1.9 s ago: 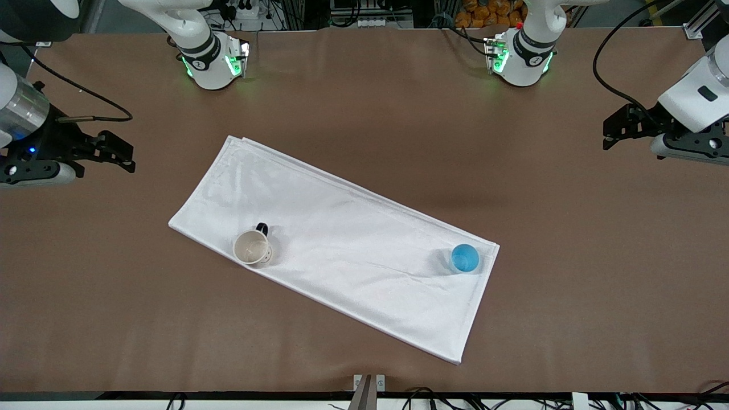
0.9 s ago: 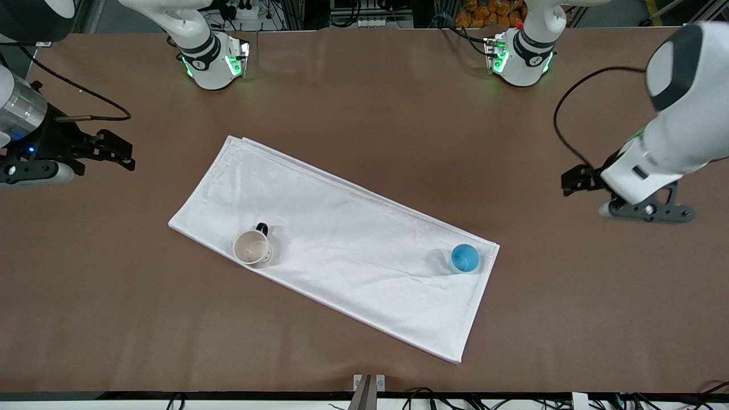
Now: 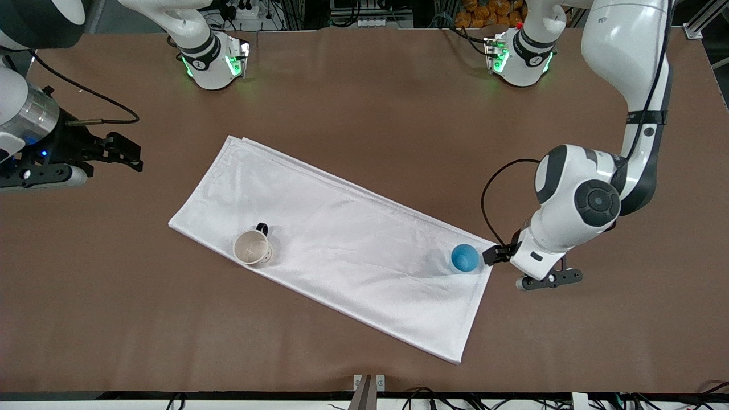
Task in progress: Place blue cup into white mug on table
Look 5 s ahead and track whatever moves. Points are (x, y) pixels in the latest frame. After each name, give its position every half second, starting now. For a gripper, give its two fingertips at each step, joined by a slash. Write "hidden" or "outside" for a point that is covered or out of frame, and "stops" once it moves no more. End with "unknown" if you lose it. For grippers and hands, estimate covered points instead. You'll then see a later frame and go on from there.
blue cup: (464, 259) (464, 259) (464, 260) (468, 266) (493, 271) (543, 242) (537, 231) (532, 222) (532, 222) (539, 220) (545, 208)
white mug with black handle: (253, 247) (253, 247) (253, 247) (253, 247) (253, 247) (253, 247) (265, 247) (289, 238) (364, 191) (403, 165) (408, 165)
robot's left gripper: (490, 262)/(523, 257) (473, 259)/(504, 254) (467, 262)/(487, 256) (477, 264)/(478, 264) (505, 269)/(506, 269) (558, 242)/(559, 242) (548, 224)/(550, 224) (547, 222)/(548, 222) (547, 222)/(549, 222) (553, 221)/(554, 221) (561, 214)/(563, 213)
robot's right gripper: (94, 172)/(140, 167) (120, 175)/(164, 171) (192, 186)/(230, 184) (230, 195)/(263, 195) (245, 211)/(275, 211) (247, 221)/(265, 222) (252, 230)/(259, 230) (290, 215)/(297, 215) (363, 168)/(369, 168) (403, 142)/(409, 142) (411, 143)/(418, 143)

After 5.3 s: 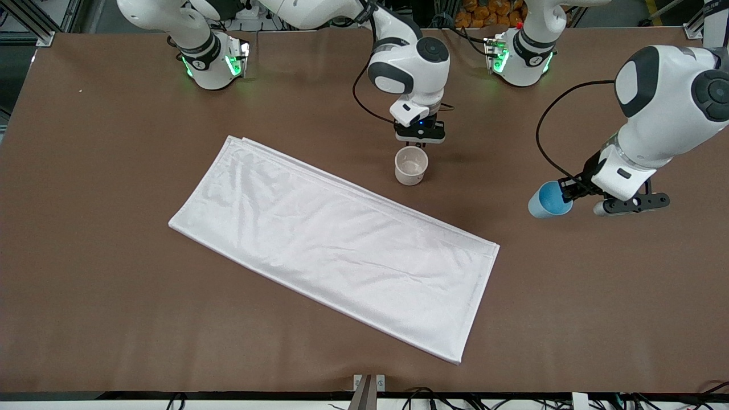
blue cup: (549, 200) (531, 192) (474, 170) (429, 158) (413, 164) stops
robot's left gripper: (565, 200)/(566, 200) (546, 192)/(548, 192) (478, 167)/(479, 167) (441, 151)/(442, 151) (422, 157)/(424, 157) (421, 180)/(439, 174) (475, 207)/(509, 198) (544, 186)/(583, 185) (571, 168)/(613, 169) (634, 176)/(683, 175) (634, 145)/(686, 152)
robot's right gripper: (408, 143)/(423, 144) (388, 123)/(422, 127) (323, 110)/(365, 111) (240, 130)/(286, 127) (141, 144)/(189, 135) (117, 166)/(164, 157) (106, 171)/(152, 163) (91, 162)/(138, 155) stops

